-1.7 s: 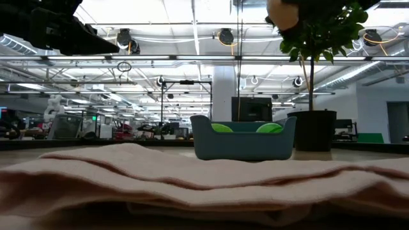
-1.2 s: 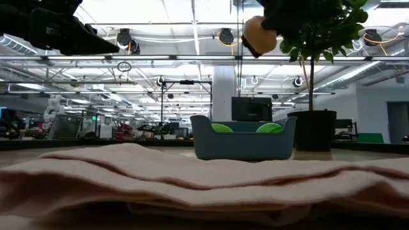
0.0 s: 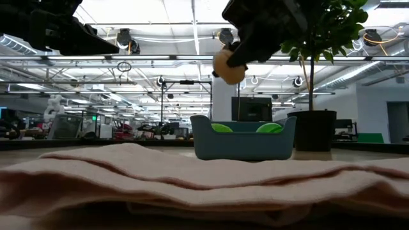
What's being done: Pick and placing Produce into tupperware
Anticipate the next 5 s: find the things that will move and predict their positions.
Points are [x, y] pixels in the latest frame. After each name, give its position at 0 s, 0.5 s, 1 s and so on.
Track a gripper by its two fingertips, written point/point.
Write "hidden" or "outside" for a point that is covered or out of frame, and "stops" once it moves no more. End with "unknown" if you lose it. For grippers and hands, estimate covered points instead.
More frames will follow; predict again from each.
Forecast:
peach: [229, 67] [236, 102] [238, 115] [238, 126] [237, 127] [236, 125] [236, 123] [238, 132] stops
robot's right gripper: [226, 65]/[215, 74] [237, 105]/[222, 108] [233, 113]/[218, 115] [237, 132]/[222, 133] [238, 134]/[224, 135] [239, 133]/[224, 136] [238, 128]/[223, 131] [239, 127]/[222, 132] [236, 117]/[221, 122] [221, 67]/[214, 70] [218, 67]/[217, 67]

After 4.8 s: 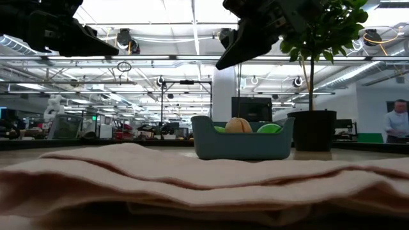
robot's left gripper: [118, 53]/[117, 53] [118, 52]/[117, 52] [120, 47]/[119, 47] [119, 46]/[118, 46] [119, 46]/[118, 46] [116, 38]/[116, 38] [108, 38]/[108, 37] [100, 32]/[100, 32] [91, 32]/[91, 32] [102, 50]/[102, 50] [98, 57]/[98, 57]
robot's right gripper: [218, 67]/[217, 67] [219, 66]/[218, 66] [230, 18]/[230, 18] outside [322, 6]/[322, 6] [316, 37]/[316, 37] [320, 35]/[320, 35] [322, 38]/[322, 38] [324, 34]/[324, 34] [324, 32]/[324, 32] [327, 36]/[327, 36]

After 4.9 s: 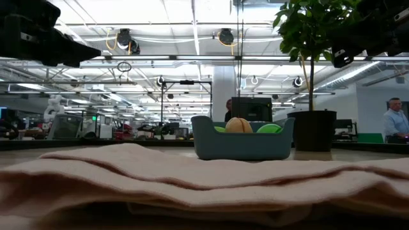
robot's left gripper: [99, 54]/[99, 54] [94, 60]/[94, 60] [94, 69]/[94, 69] stops
robot's right gripper: [326, 32]/[326, 32] [325, 43]/[325, 43] [325, 43]/[325, 43] [324, 48]/[324, 48] stops

